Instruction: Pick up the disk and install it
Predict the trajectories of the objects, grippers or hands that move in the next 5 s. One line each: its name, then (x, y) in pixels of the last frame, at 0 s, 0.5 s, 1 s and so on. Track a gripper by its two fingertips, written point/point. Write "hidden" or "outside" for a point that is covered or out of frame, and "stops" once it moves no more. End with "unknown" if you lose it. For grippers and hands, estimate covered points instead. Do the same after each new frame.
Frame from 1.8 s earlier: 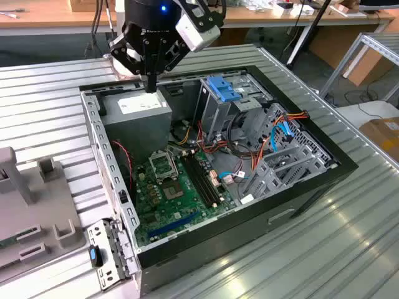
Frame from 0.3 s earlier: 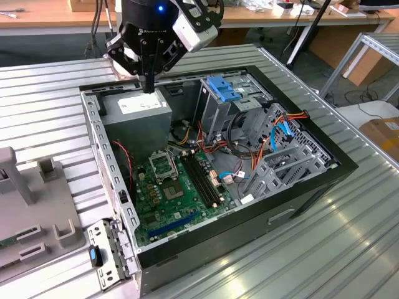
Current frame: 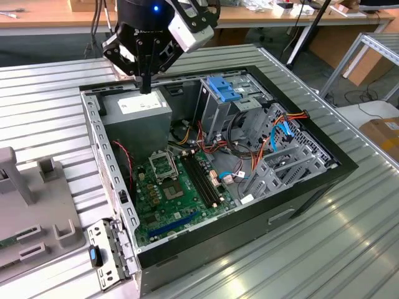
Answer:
gripper: (147, 91)/(146, 91) (142, 92)/(141, 92) (139, 93)/(138, 93) (138, 93)/(138, 93) (137, 93)/(137, 93) (136, 93)/(135, 93) (133, 94)/(133, 94) (127, 95)/(127, 95) (122, 96)/(121, 96) (117, 97)/(117, 97) (113, 97)/(112, 97)

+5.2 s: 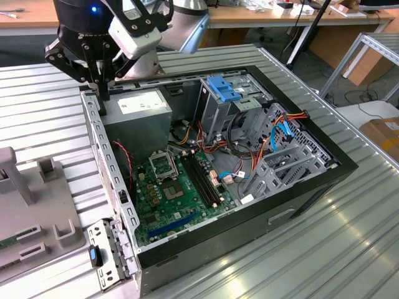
gripper: (106, 98)/(106, 99) (91, 101)/(91, 101) (81, 103)/(80, 103) (69, 105)/(69, 105) (62, 107)/(62, 107) (54, 108)/(53, 108) (42, 111)/(41, 111) (28, 113)/(28, 113) (6, 117)/(6, 117) outside outside

